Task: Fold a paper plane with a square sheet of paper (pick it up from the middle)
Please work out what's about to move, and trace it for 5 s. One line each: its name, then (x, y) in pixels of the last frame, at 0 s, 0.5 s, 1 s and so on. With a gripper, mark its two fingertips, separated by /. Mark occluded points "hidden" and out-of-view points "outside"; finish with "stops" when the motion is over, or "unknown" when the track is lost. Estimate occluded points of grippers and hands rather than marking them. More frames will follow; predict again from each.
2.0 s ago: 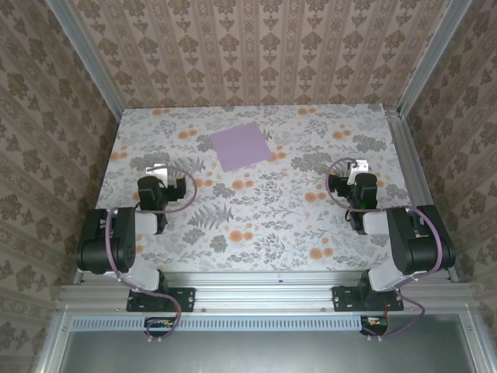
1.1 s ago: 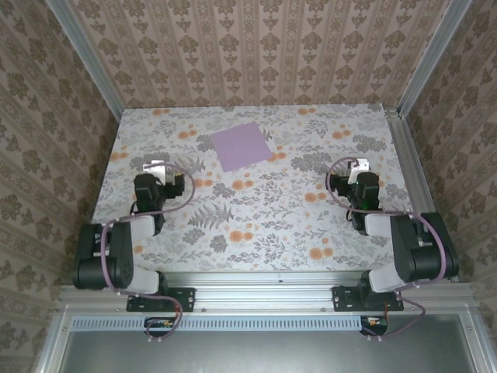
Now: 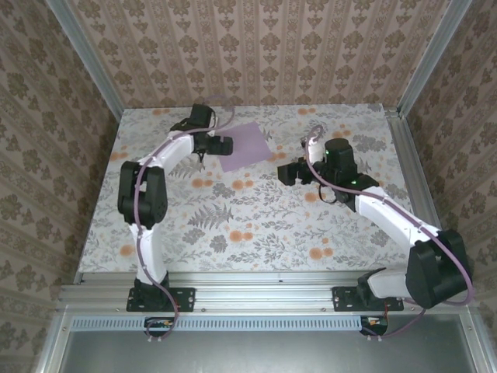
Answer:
purple square paper sheet: (241, 146) (241, 146) (241, 146) (249, 167) (257, 188) (264, 205) stops
robot's left gripper: (202, 148)/(226, 149) (218, 148)/(241, 148) (225, 158)/(249, 159) (225, 170)/(249, 172) (231, 201)/(256, 207) (244, 215)/(268, 224) (236, 212)/(261, 220) (204, 216)/(230, 217) (196, 208)/(219, 203) stops
robot's right gripper: (278, 168)/(299, 161) (272, 170)/(293, 165) (273, 170)/(294, 165) (275, 168)/(297, 163) (283, 179)/(305, 175) (291, 202)/(315, 198) (284, 212)/(309, 209) (260, 207)/(288, 204) (254, 207)/(282, 204) stops

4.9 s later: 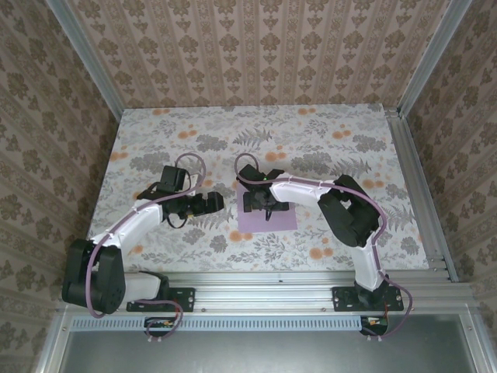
purple square paper sheet: (266, 206) (266, 206) (262, 203) (250, 194) (256, 201) (262, 211) (264, 211) (265, 209) stops
robot's left gripper: (199, 210)/(221, 205) (199, 210)/(221, 205) (200, 211)/(222, 206) (193, 204)/(215, 199) (214, 203)/(232, 199) (235, 211)/(251, 208) (246, 213)/(259, 210) (249, 212)/(260, 210) (249, 212)/(259, 210) (253, 214)/(262, 212) (254, 212)/(264, 211)
robot's right gripper: (253, 206)/(279, 205) (256, 205)/(277, 205) (261, 204)/(269, 204) (242, 186)/(247, 186) (256, 201)/(260, 202) (265, 209)/(269, 211) (266, 210)/(271, 212) (267, 208)/(272, 211) (267, 207)/(272, 211) (267, 207)/(273, 211) (271, 205)/(279, 211)

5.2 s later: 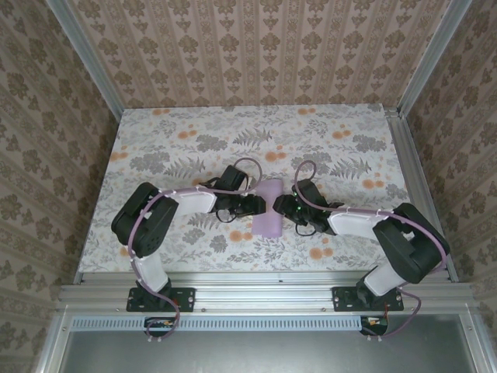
purple square paper sheet: (268, 208) (271, 209) (275, 210) (277, 211) stops
robot's right gripper: (276, 205)/(286, 211) (279, 205)/(289, 210) (281, 207)/(290, 210) (285, 210)/(291, 211) stops

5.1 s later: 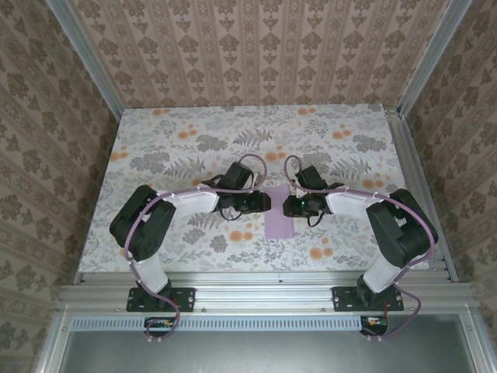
robot's right gripper: (285, 212)/(292, 212) (285, 211)/(292, 212) (285, 212)/(291, 212) (285, 212)/(291, 212) (285, 212)/(293, 212) (285, 209)/(289, 209) (283, 214)/(284, 214) (289, 213)/(290, 214) (285, 208)/(286, 209) (297, 204)/(298, 204) (285, 201)/(285, 201)

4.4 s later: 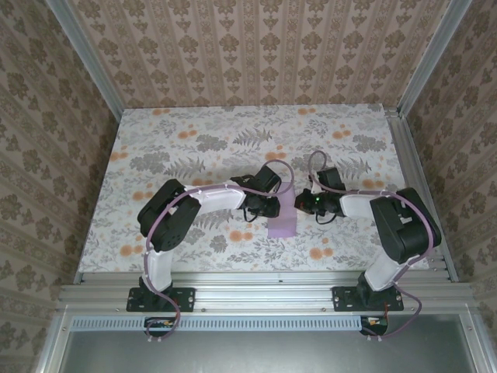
robot's right gripper: (295, 204)/(295, 205) (286, 200)/(287, 200) (289, 198)/(289, 198) (295, 194)/(296, 194) (284, 194)/(285, 194) (285, 191)/(285, 191) (295, 183)/(295, 184) (293, 190)/(293, 190) (288, 213)/(288, 213) (294, 220)/(294, 220) (286, 222)/(287, 223)

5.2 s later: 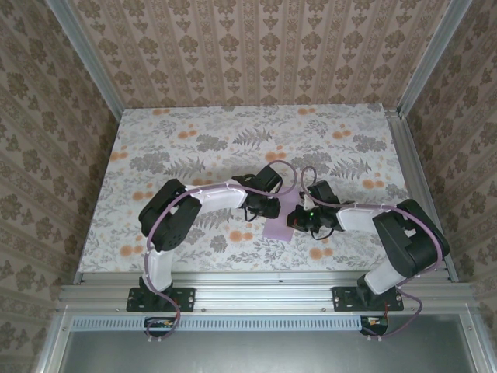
robot's left gripper: (268, 213)/(273, 214) (268, 213)/(273, 214) (268, 213)/(273, 214) (268, 213)/(273, 214) (268, 213)/(273, 214) (269, 213)/(275, 215) (265, 216)/(274, 218) (254, 214)/(268, 217) (249, 230)/(264, 229) (263, 226)/(271, 225) (264, 227)/(271, 227)
robot's right gripper: (286, 225)/(287, 225) (293, 234)/(293, 234) (285, 227)/(285, 227) (284, 237)/(285, 237) (291, 245)/(292, 245) (294, 228)/(296, 229) (292, 221)/(295, 223) (291, 221)/(293, 222) (291, 222)/(293, 223) (289, 219)/(293, 222) (287, 221)/(293, 224)

